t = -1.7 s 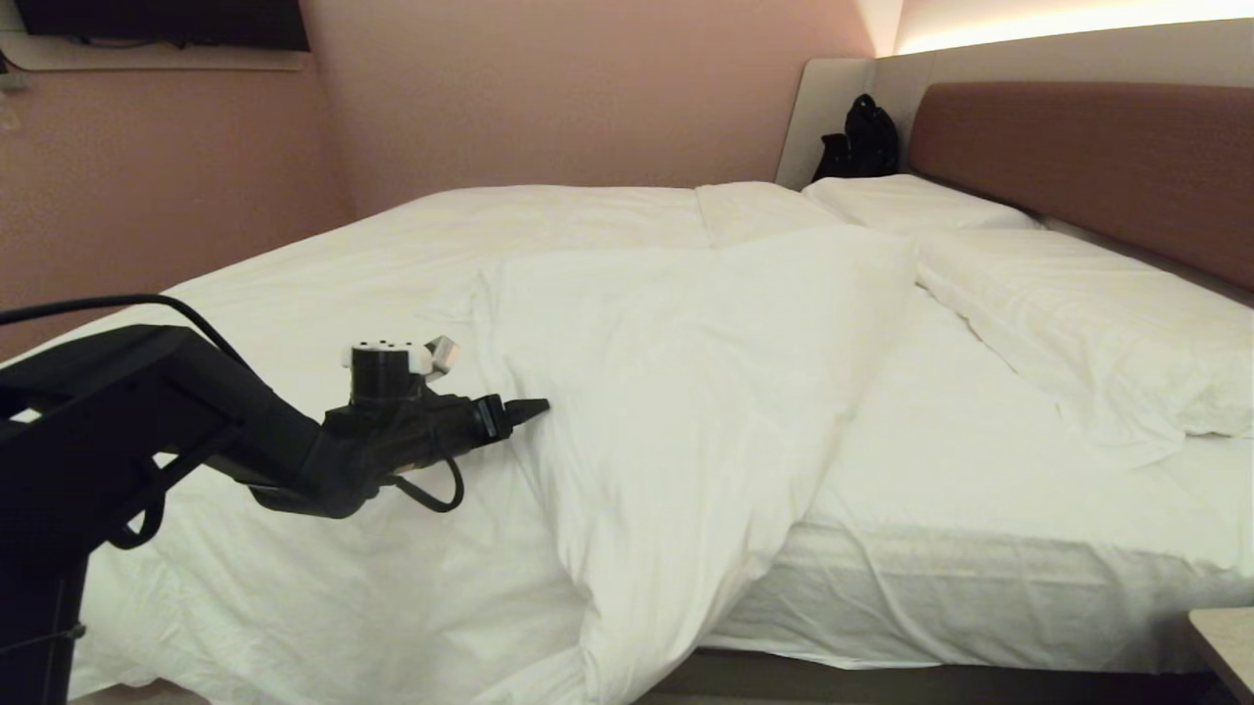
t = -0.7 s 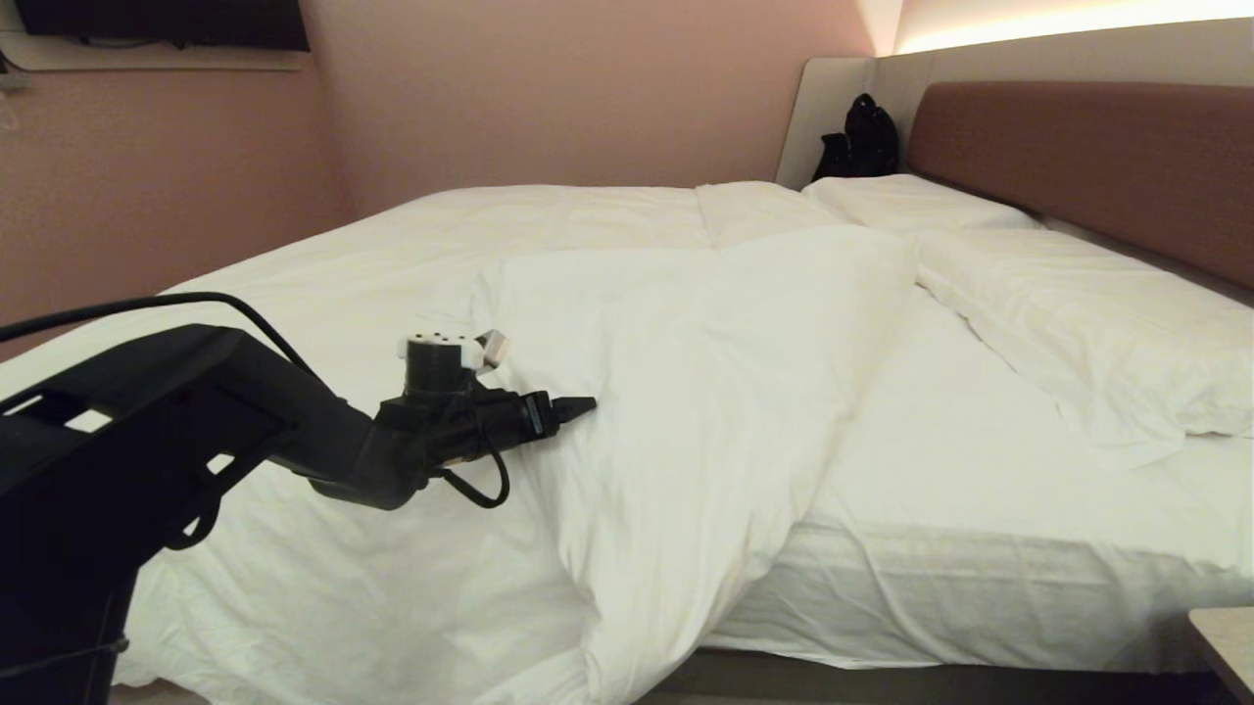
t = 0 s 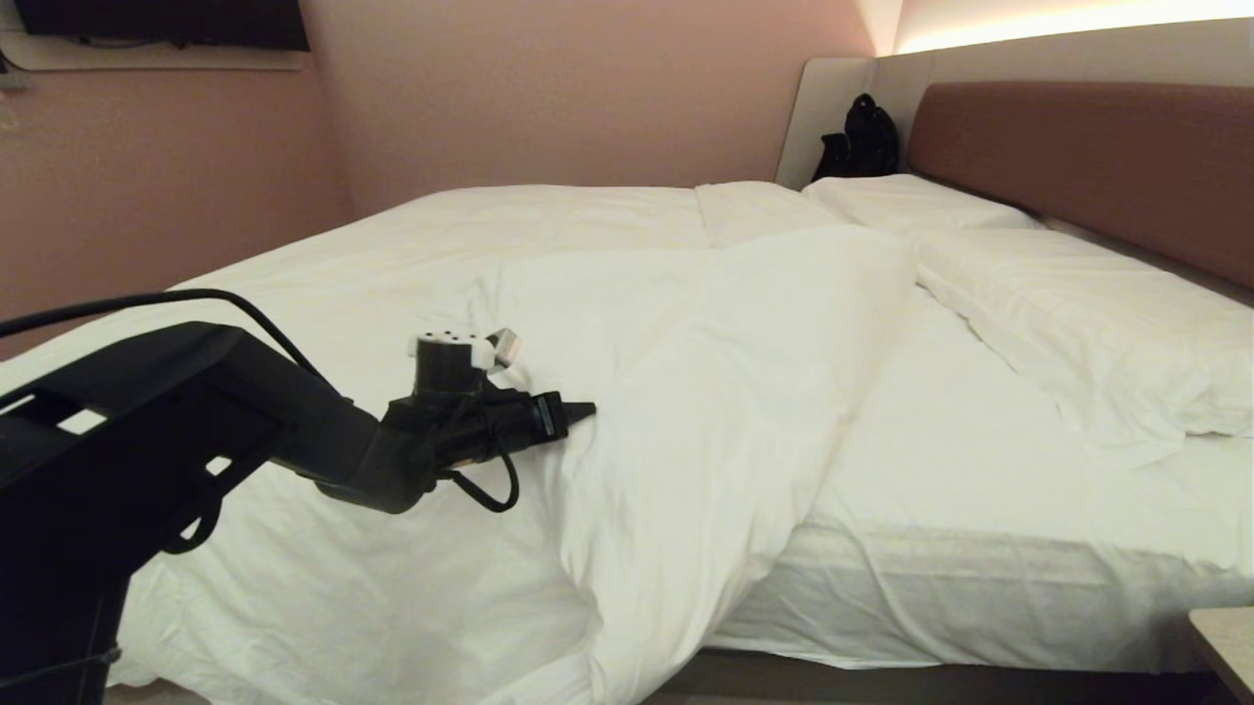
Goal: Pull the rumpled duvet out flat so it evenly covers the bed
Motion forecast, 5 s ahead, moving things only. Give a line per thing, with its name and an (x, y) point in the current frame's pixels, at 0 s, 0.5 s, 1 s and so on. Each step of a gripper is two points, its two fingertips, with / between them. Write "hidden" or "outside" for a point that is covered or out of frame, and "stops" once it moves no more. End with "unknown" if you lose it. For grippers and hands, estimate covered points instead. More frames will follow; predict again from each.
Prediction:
left gripper: (596, 405)/(592, 411) (616, 433)/(612, 439) (687, 465)/(681, 473) (743, 553)/(737, 563) (764, 593)/(758, 603) (771, 605)/(764, 615) (777, 617)/(769, 627) (802, 643)/(772, 635) (728, 605)/(673, 595) (628, 551)/(549, 542) (515, 481)/(438, 482)

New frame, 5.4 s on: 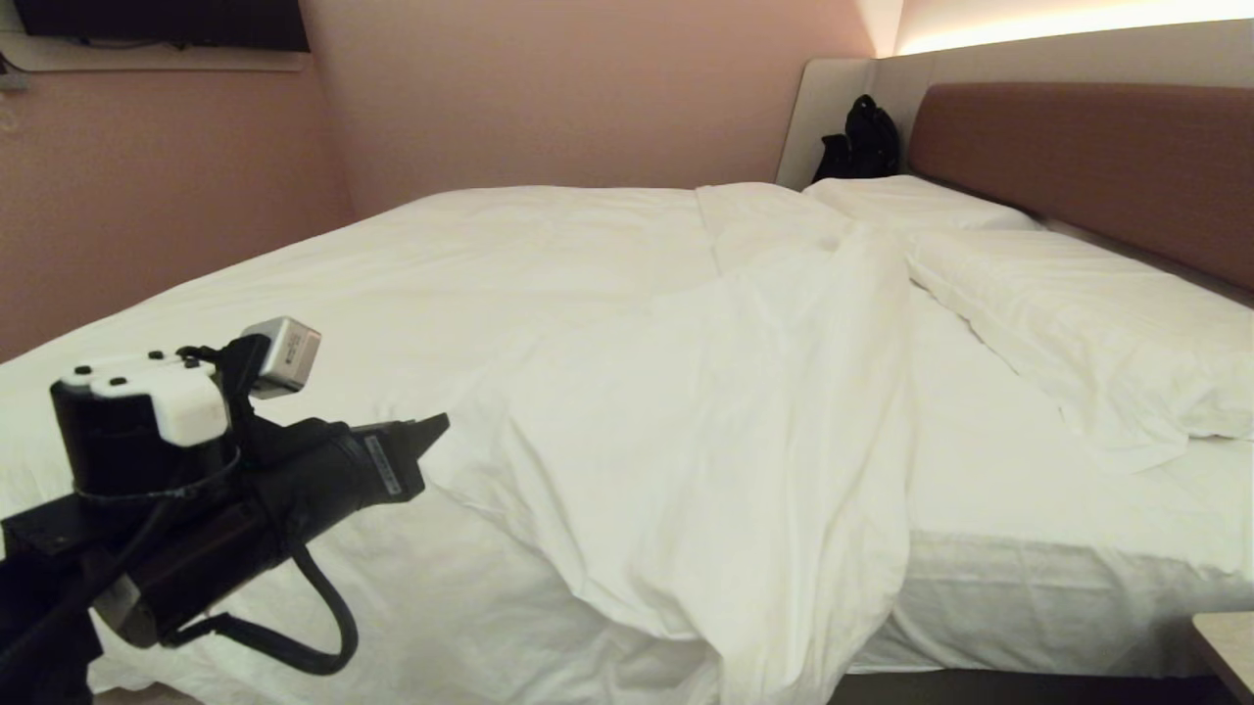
left gripper: (447, 417)/(415, 425) (420, 409)/(401, 416) (394, 401)/(386, 407) (389, 406)/(383, 412) (377, 414)/(371, 420) (383, 416)/(369, 435) (402, 404)/(375, 443) (432, 393)/(395, 445) (458, 393)/(415, 445) (472, 386)/(430, 437) (488, 379)/(445, 428)

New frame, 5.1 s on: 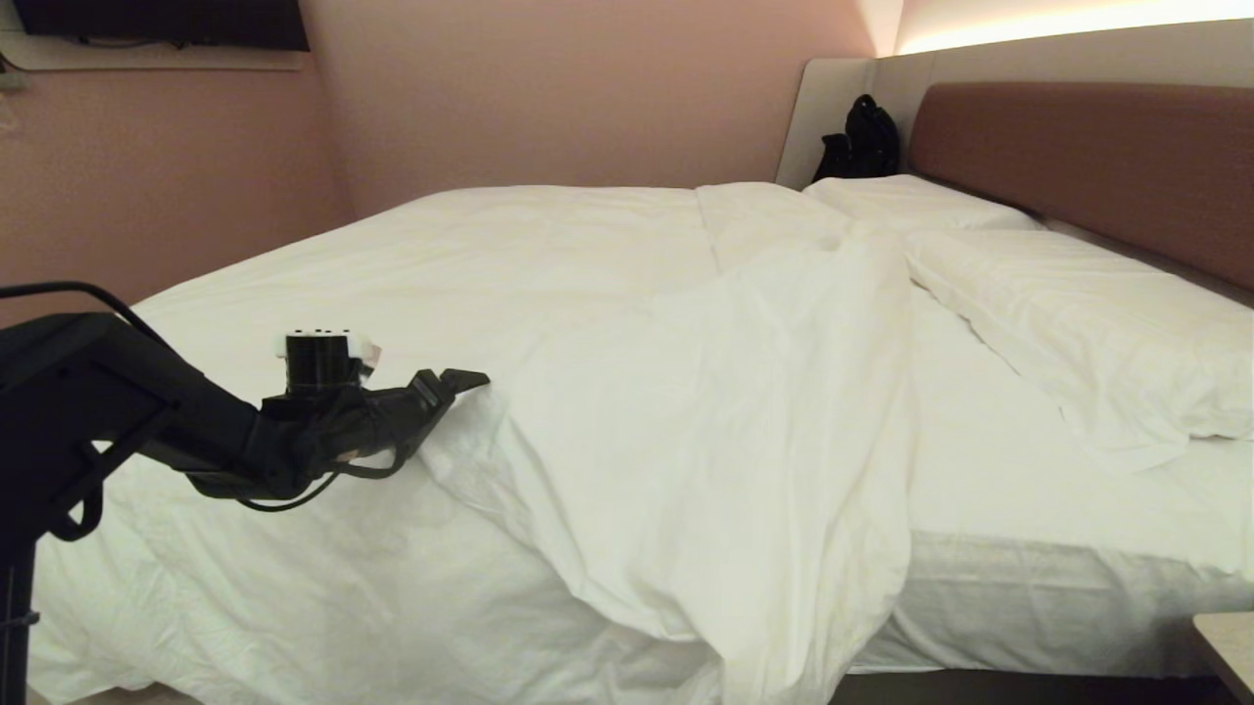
white duvet: (505, 445) (505, 445) (505, 445) (505, 445) (505, 446) (505, 448) (512, 450) (523, 454) (535, 458) stops
left gripper: (490, 378)/(447, 427) (495, 376)/(454, 425) (509, 376)/(468, 423) (507, 385)/(488, 406) (497, 403)/(490, 411) (523, 405)/(517, 413) (561, 383)/(555, 393) stops

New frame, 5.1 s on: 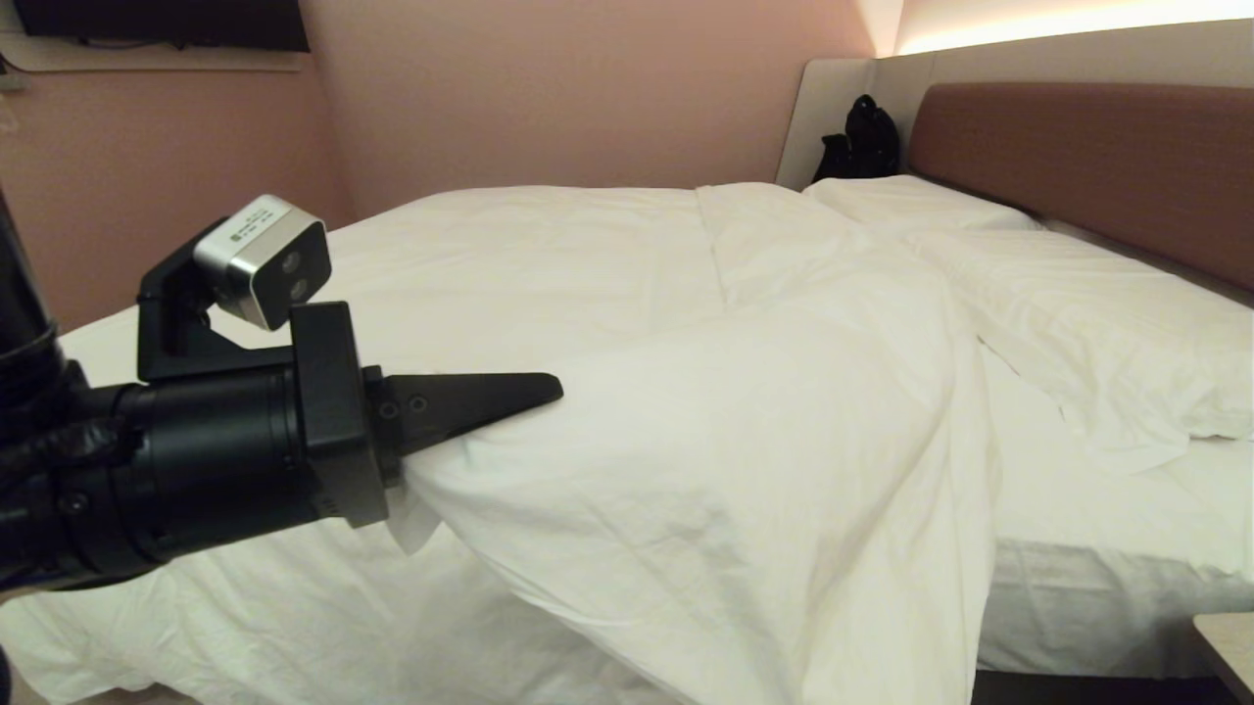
left gripper: (562, 384)/(558, 398) (564, 393)/(560, 407) (587, 370)/(583, 384) (615, 341)/(611, 355) (733, 260)/(729, 274) (773, 266)/(767, 280) (770, 308)/(763, 322) (764, 351)/(756, 364) stops

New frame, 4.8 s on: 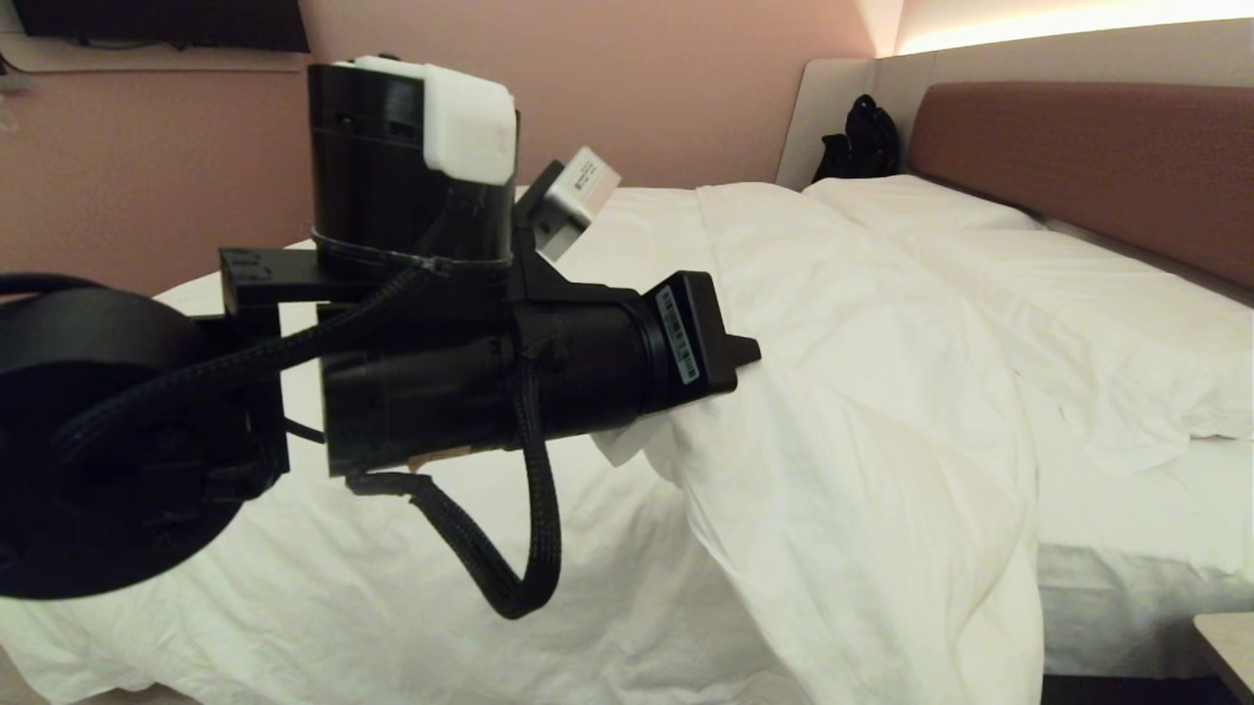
white duvet: (555, 462) (561, 462) (586, 462) (594, 459) (590, 449) (584, 438) stops
left gripper: (758, 347)/(750, 360) (765, 355)/(757, 368) (763, 356)/(755, 370) (759, 357)/(751, 371) (757, 358)/(749, 372) (764, 358)/(756, 372) (770, 362)/(762, 376) (772, 369)/(764, 383) (779, 370)/(771, 383) (791, 360)/(783, 374) (803, 338)/(795, 352)

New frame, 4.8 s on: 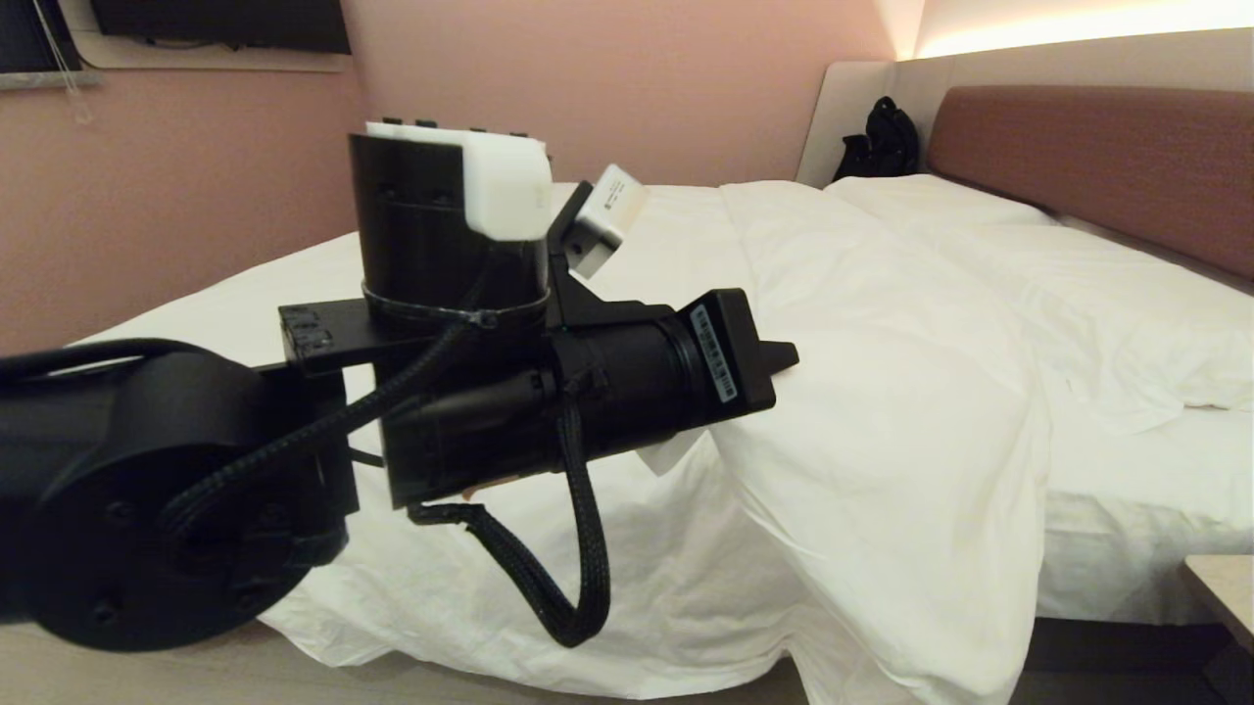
left gripper: (797, 352)/(790, 366) (811, 317)/(804, 331) (825, 281)/(818, 296) (835, 257)/(827, 273) (838, 251)/(830, 267) (842, 236)/(834, 252) (841, 229)/(833, 245) (848, 227)/(840, 243) (864, 223)/(856, 238) (866, 205)/(858, 221) (869, 200)/(861, 215)
right gripper: outside outside outside (978, 652)/(1020, 594) (941, 690)/(1003, 610) (887, 687)/(975, 616) (845, 647)/(949, 578) (823, 581)/(947, 525) (825, 550)/(962, 500) (824, 560)/(963, 521) (831, 577)/(967, 539)

